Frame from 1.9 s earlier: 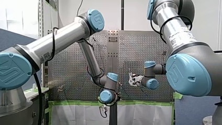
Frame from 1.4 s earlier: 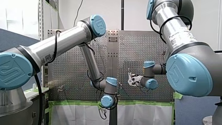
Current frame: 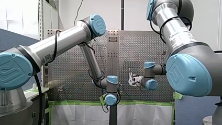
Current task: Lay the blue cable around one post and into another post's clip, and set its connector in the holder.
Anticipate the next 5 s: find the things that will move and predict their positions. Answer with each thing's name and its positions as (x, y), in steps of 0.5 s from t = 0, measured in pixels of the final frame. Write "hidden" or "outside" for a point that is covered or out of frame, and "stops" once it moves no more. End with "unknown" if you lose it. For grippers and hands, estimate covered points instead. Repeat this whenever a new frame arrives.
robot's left gripper: (117, 91) (117, 88) (116, 89) (114, 89) (114, 87) (113, 87) (116, 86) (115, 87) (114, 86) (114, 84) (112, 85)
robot's right gripper: (135, 78) (137, 82) (140, 85) (142, 85) (143, 85) (144, 85) (145, 85) (145, 85) (146, 84) (147, 83) (149, 83)

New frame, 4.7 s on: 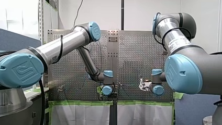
blue cable: (103, 73) (103, 73) (104, 75) (105, 77) (106, 80) (106, 80) (106, 80) (106, 80) stops
robot's left gripper: (113, 85) (113, 85) (114, 87) (115, 89) (118, 86) (118, 86) (118, 86) (118, 86) (117, 84) (109, 77) (102, 67)

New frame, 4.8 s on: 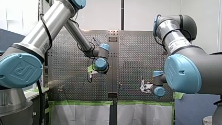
blue cable: (106, 82) (106, 82) (106, 82) (106, 82) (106, 82) (106, 82) (106, 82) (108, 83) (111, 83) (114, 83) (117, 81)
robot's left gripper: (105, 71) (97, 61) (96, 51) (93, 41) (92, 45) (91, 44) (92, 47) stops
robot's right gripper: (149, 86) (149, 86) (150, 86) (150, 87) (150, 87) (150, 87) (149, 87) (150, 87) (153, 83) (153, 78) (153, 64)

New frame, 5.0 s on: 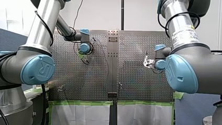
blue cable: (117, 81) (119, 80) (121, 79) (123, 79) stops
robot's right gripper: (153, 64) (153, 51) (156, 44) (165, 46) (170, 49) (170, 51) (169, 53) (168, 54) (167, 53) (164, 52) (168, 53)

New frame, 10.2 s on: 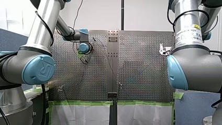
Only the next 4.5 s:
robot's left gripper: (91, 47) (91, 47) (91, 47) (91, 47) (91, 48) (90, 46) (91, 45) (88, 46) (87, 36) (90, 34)

